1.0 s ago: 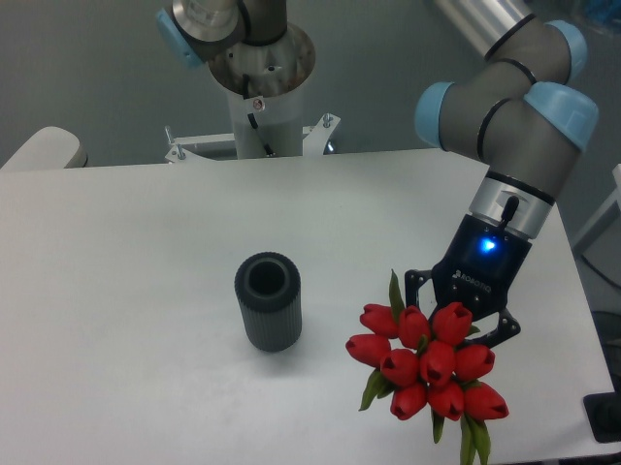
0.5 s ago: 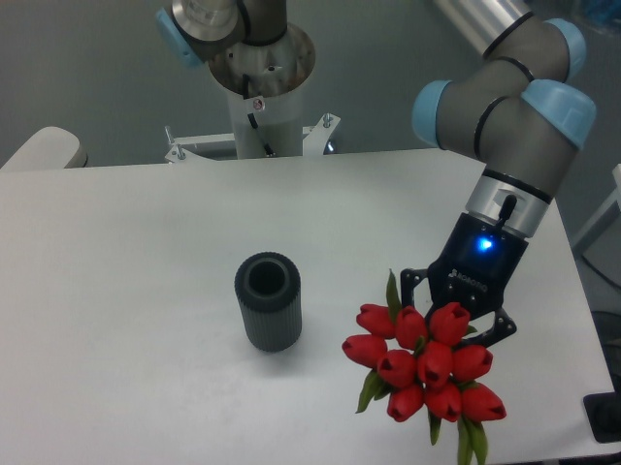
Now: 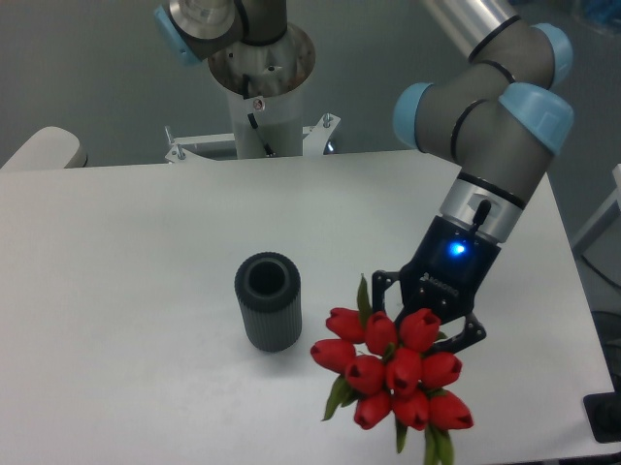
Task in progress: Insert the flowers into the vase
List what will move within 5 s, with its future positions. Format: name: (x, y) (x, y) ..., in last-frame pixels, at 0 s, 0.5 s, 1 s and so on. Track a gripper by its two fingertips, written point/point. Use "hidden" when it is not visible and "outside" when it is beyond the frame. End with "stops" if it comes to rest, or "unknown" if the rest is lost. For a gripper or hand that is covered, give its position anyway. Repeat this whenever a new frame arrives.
red tulip bouquet: (394, 375) (344, 374) (306, 354) (303, 270) (260, 203) (236, 188) (236, 193) (234, 205) (242, 222) (253, 240) (261, 259)
gripper: (397, 379)/(378, 368) (356, 381)/(337, 369) (316, 382)/(298, 368) (317, 312)/(299, 297) (264, 256)/(248, 241) (244, 243)/(229, 229) (246, 247)/(232, 234) (242, 252)/(229, 239) (244, 260)/(231, 246) (258, 274)/(245, 261) (268, 289)/(251, 271)

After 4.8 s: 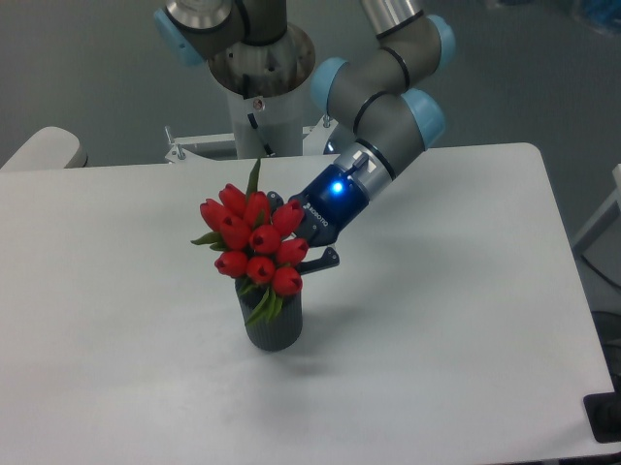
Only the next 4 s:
red tulip bouquet: (258, 249) (264, 271) (261, 271) (263, 264) (252, 266) stops
gripper: (264, 282)/(250, 269) (287, 295)/(253, 260) (313, 293)/(268, 251) (357, 287)/(306, 249) (449, 314)/(391, 284) (497, 342)/(435, 312) (526, 366)/(461, 334) (556, 366)/(496, 324) (570, 375)/(510, 329)

